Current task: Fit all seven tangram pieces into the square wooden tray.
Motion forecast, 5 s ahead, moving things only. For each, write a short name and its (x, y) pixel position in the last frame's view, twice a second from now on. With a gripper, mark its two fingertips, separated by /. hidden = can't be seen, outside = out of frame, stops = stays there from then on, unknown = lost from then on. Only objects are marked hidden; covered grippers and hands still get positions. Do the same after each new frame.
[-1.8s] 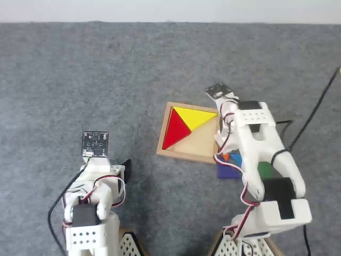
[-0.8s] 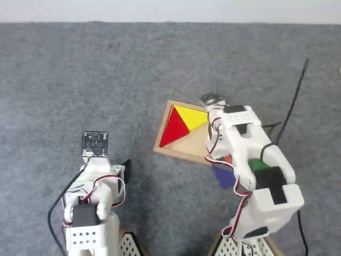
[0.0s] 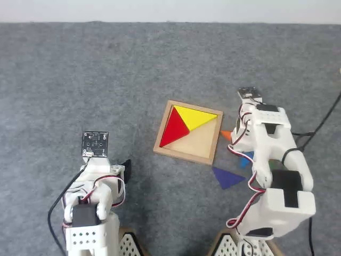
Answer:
orange parallelogram: (237, 139) (237, 139) (240, 140) (248, 135) (253, 135) (257, 137) (257, 137) (257, 137) (256, 137) (255, 130) (254, 124)
right gripper: (241, 148)/(256, 143) (240, 137)/(256, 133) (232, 141)/(248, 135) (240, 133)/(255, 129) (251, 129)/(265, 128) (261, 127)/(276, 128) (267, 120)/(281, 122) (261, 123)/(275, 123) (253, 136)/(266, 136) (253, 129)/(265, 129) (252, 123)/(263, 123)

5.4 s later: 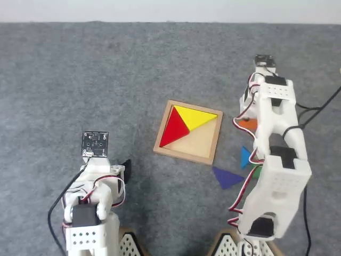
orange parallelogram: (253, 124) (255, 127) (254, 132) (254, 137) (254, 132) (255, 124) (260, 125) (265, 129) (265, 131) (265, 133) (263, 134)
right gripper: (247, 122)/(260, 122) (251, 124)/(265, 125) (259, 124)/(274, 125) (255, 129)/(270, 130) (246, 129)/(262, 128) (247, 124)/(263, 122) (255, 126)/(270, 124) (259, 131)/(275, 129) (257, 131)/(273, 130) (254, 132)/(271, 130) (261, 138)/(275, 129)

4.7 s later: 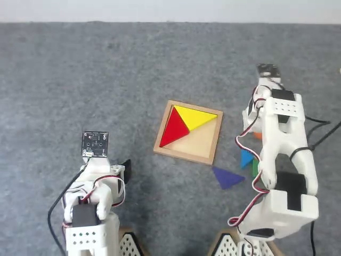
orange parallelogram: (265, 133) (262, 134) (261, 134) (266, 137) (264, 139) (263, 139) (263, 140) (265, 141) (270, 140) stops
right gripper: (253, 132)/(270, 131) (264, 140)/(275, 129) (260, 141)/(271, 127) (256, 137)/(269, 126) (267, 124)/(282, 120) (271, 120)/(287, 117) (267, 124)/(284, 119) (256, 140)/(274, 132) (258, 135)/(279, 130) (261, 134)/(282, 130) (263, 136)/(284, 131)

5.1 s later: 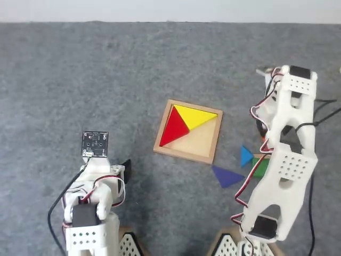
square wooden tray: (188, 132) (188, 132) (188, 132) (188, 132) (188, 132) (189, 132) (190, 132) (191, 132) (204, 135) stops
large red triangle: (174, 128) (174, 128) (174, 128) (174, 128) (174, 128) (175, 128) (175, 129) (176, 129) (191, 132) stops
large yellow triangle: (194, 117) (194, 117) (194, 117) (194, 117) (194, 117) (194, 117) (195, 117) (195, 117) (208, 119) stops
orange parallelogram: (271, 140) hidden hidden hidden (231, 128) (226, 129) (217, 132) (207, 134) (218, 138) stops
right gripper: (263, 137)/(285, 131) (262, 143)/(282, 135) (264, 135)/(283, 133) (250, 131)/(266, 130) (235, 127)/(249, 127) (223, 126)/(236, 128) (213, 128)/(226, 132) (203, 130)/(217, 136) (208, 131)/(223, 135) (207, 121)/(222, 121) (250, 151)/(265, 149)

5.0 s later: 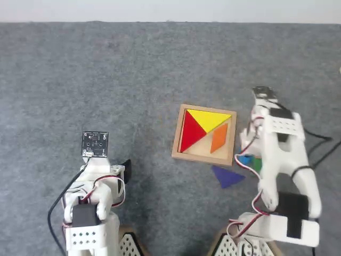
small blue triangle: (246, 157) (246, 157) (246, 157) (246, 157) (245, 156) (241, 155) stops
green square: (262, 169) (262, 169) (262, 169) (262, 169) (261, 168) (257, 165) stops
small brown triangle: hidden hidden hidden (264, 157) hidden hidden (254, 146) hidden (246, 143) (244, 142) (240, 138)
left gripper: (129, 159)/(109, 165) (136, 162)/(116, 166) (141, 165)/(120, 167) stops
right gripper: (250, 151)/(265, 149) (252, 159)/(268, 158) (254, 163)/(269, 163) (262, 166)/(275, 161) (265, 166)/(275, 155) (258, 160)/(266, 150) (255, 147)/(263, 145) (240, 139)/(248, 140) (242, 139)/(251, 142) (240, 138)/(249, 141) (235, 134)/(245, 137)

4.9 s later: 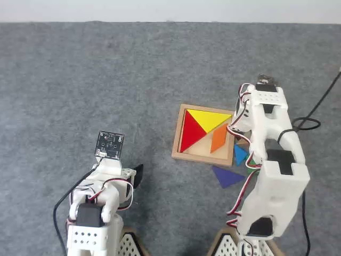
small brown triangle: (243, 141) (229, 127) hidden hidden (203, 145) (204, 148) (205, 149) stops
left gripper: (142, 165)/(120, 167) (142, 165)/(120, 167) (142, 165)/(120, 167) (142, 165)/(120, 167) (142, 165)/(120, 167) (142, 165)/(120, 167) (134, 158)/(113, 161) (119, 146)/(102, 149) (115, 138)/(100, 140) (151, 141)/(136, 139) (187, 144)/(172, 137)
right gripper: (238, 137)/(248, 140) (224, 125)/(234, 126) (219, 135)/(223, 128) (215, 139)/(212, 131) (210, 146)/(205, 138) (212, 148)/(205, 139) (220, 149)/(218, 140) (233, 151)/(238, 143) (246, 155)/(256, 149) (256, 168)/(268, 164) (266, 180)/(279, 180)

